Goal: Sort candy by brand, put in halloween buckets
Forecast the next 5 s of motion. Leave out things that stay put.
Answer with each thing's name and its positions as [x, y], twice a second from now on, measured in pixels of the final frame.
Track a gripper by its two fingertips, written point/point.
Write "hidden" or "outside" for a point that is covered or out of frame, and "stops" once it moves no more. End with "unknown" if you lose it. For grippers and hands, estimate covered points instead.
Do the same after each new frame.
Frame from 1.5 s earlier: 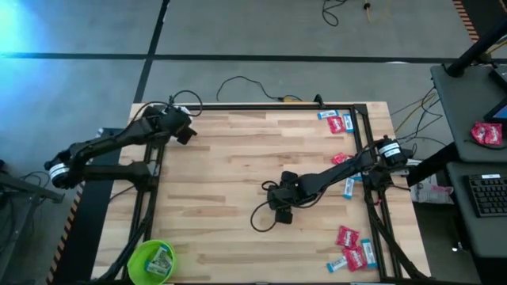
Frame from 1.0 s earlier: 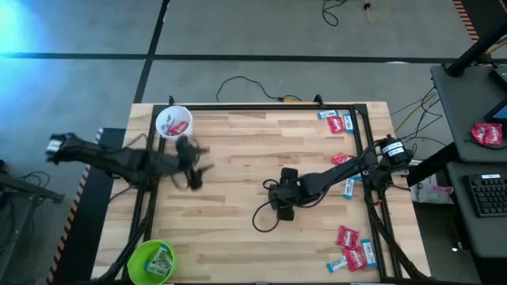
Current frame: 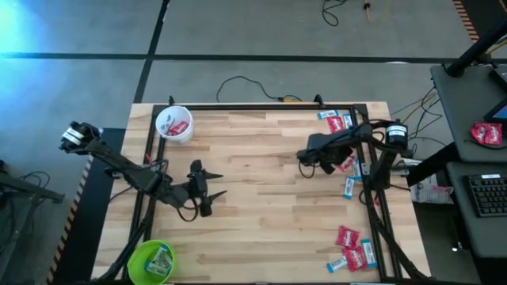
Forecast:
red candy packet: [343, 161] [322, 162] [300, 163] [278, 169] [256, 193] [233, 217] [226, 223] [220, 230] [215, 234] stops
red candy packet: [336, 124] [336, 125] [336, 125] [329, 132] [292, 167] [255, 202] [254, 204] [253, 206] [234, 184] [186, 127] hidden
robot's left gripper: [224, 177]/[227, 190] [229, 182]/[232, 195] [236, 187]/[238, 201] [237, 188]/[240, 201] [234, 186]/[238, 199] [236, 190]/[239, 203] [250, 195]/[253, 208] [255, 203]/[256, 214] [243, 198]/[243, 199] [187, 128]/[188, 129] [165, 115]/[169, 117]
robot's right gripper: [346, 154]/[348, 152] [329, 164]/[329, 164] [320, 125]/[320, 124] [333, 128]/[333, 128] [297, 153]/[297, 153] [261, 196]/[261, 196] [261, 197]/[261, 197] [262, 198]/[262, 197] [269, 191]/[269, 191] [269, 197]/[269, 197] [270, 198]/[270, 198]

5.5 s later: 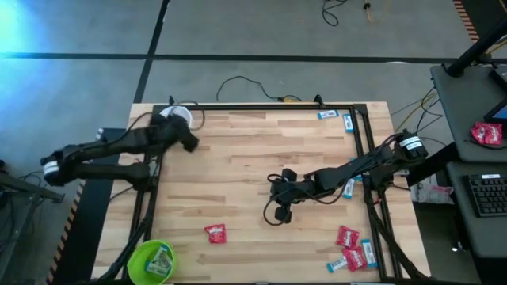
red candy packet: [215, 234] [215, 234] [216, 233] [216, 232] [218, 221] [219, 209] [201, 173] [183, 136] hidden hidden hidden
robot's left gripper: [178, 121]/[188, 128] [214, 188]/[216, 205] [217, 219]/[217, 238] [217, 221]/[218, 238] [216, 218]/[218, 224] [222, 208]/[222, 209] [223, 182]/[223, 183] [195, 135]/[196, 135] [166, 119]/[168, 120] [171, 116]/[177, 118] [172, 118]/[182, 123]

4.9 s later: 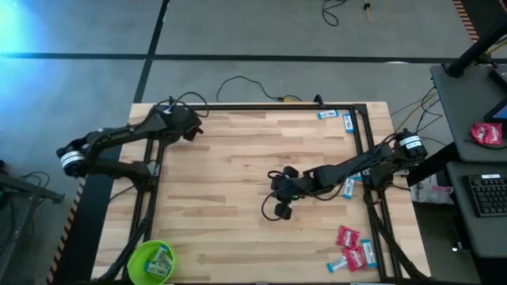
red candy packet: [347, 237] [347, 237] [348, 238] [349, 240] [341, 239] hidden [217, 146] hidden hidden [219, 180] [222, 180]
robot's left gripper: [168, 117]/[178, 121] [203, 142]/[211, 150] [203, 162]/[209, 173] [203, 163]/[209, 172] [203, 163]/[208, 172] [204, 164]/[209, 173] [205, 171]/[209, 181] [188, 160]/[193, 169] [187, 158]/[193, 166] [192, 163]/[198, 172] [205, 174]/[209, 182]
robot's right gripper: [271, 195]/[271, 195] [308, 212]/[308, 212] [342, 242]/[343, 241] [346, 248]/[354, 238] [340, 248]/[345, 241] [300, 233]/[301, 232] [221, 157]/[221, 155] [200, 135]/[200, 134] [214, 161]/[214, 160] [223, 185]/[225, 178] [235, 202]/[237, 185]

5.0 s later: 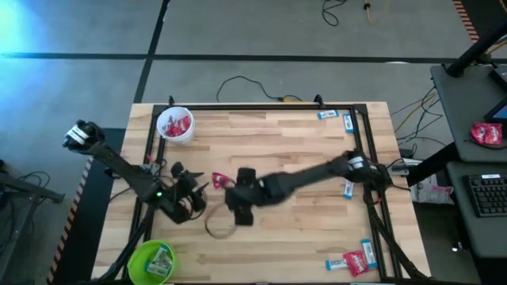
red candy packet: [222, 180] [221, 180] [215, 170] [186, 123] hidden hidden hidden [174, 128] stops
red candy packet: [356, 263] [356, 263] [356, 263] [356, 263] [356, 263] [356, 263] [356, 264] [350, 260] [318, 238] [287, 216] [269, 203]
blue and white candy bar: [337, 264] [337, 264] [337, 264] [337, 264] [337, 264] hidden hidden hidden hidden hidden [322, 262]
robot's left gripper: [205, 174]/[209, 182] [221, 174]/[225, 182] [219, 172]/[221, 176] [196, 128]/[197, 129] [172, 116]/[173, 116] [167, 115]/[176, 119] [202, 134]/[211, 143] [202, 136]/[211, 144] [204, 138]/[214, 146] [234, 184]/[235, 196] [257, 197]/[257, 208]
robot's right gripper: [235, 202]/[237, 185] [252, 217]/[252, 200] [271, 193]/[274, 180] [282, 193]/[286, 182] [278, 207]/[281, 195] [305, 217]/[308, 206] [338, 249]/[344, 239] [358, 276]/[365, 267] [344, 261]/[349, 251] [295, 227]/[298, 218] [272, 215]/[275, 205]

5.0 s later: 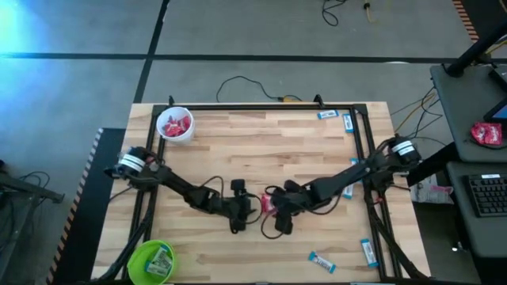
red candy packet: [269, 203] [269, 203] [275, 205] [253, 180] [194, 126] hidden hidden hidden [177, 124] stops
blue and white candy bar: [322, 262] [322, 262] [322, 262] [322, 262] [322, 262] [322, 262] [322, 262] [322, 262] [322, 262] hidden [302, 254]
robot's left gripper: [257, 197]/[257, 208] [269, 196]/[269, 209] [275, 199]/[275, 211] [254, 179]/[254, 182] [191, 120]/[194, 122] [174, 117]/[178, 119] [175, 112]/[186, 120] [194, 131]/[204, 143] [197, 135]/[211, 143] [201, 138]/[214, 147] [202, 136]/[216, 145]
robot's right gripper: [272, 215]/[275, 205] [283, 221]/[286, 210] [287, 221]/[290, 210] [287, 220]/[291, 210] [286, 218]/[290, 208] [286, 218]/[290, 207] [304, 245]/[309, 234] [323, 274]/[328, 265] [319, 268]/[319, 268] [311, 258]/[311, 257] [323, 272]/[324, 272]

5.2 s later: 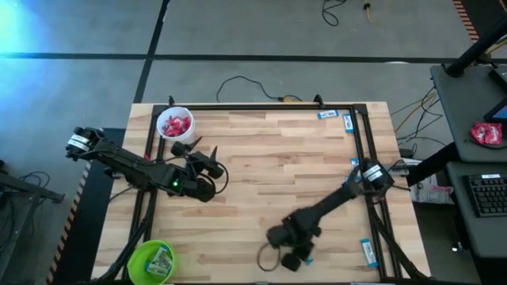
blue and white candy bar: [302, 254] [287, 240] [272, 227] stops
blue and white candy bar: [328, 114] [328, 114] [328, 114] [328, 114] hidden [326, 129] hidden [300, 166] [284, 194] stops
robot's left gripper: [203, 137]/[216, 145] [203, 139]/[216, 147] [204, 141]/[217, 150] [204, 141]/[217, 149] [203, 140]/[216, 148] [201, 136]/[214, 145] [201, 135]/[214, 144] [203, 136]/[215, 145] [204, 137]/[216, 145] [200, 131]/[213, 138] [199, 129]/[212, 136]
robot's right gripper: [306, 264]/[306, 263] [284, 207]/[284, 207] [315, 111]/[316, 111] [326, 109]/[327, 109] [317, 129]/[317, 129] [315, 136]/[315, 136] [323, 127]/[323, 127] [293, 171]/[293, 171] [318, 136]/[319, 136] [348, 119]/[349, 119] [348, 122]/[348, 122]

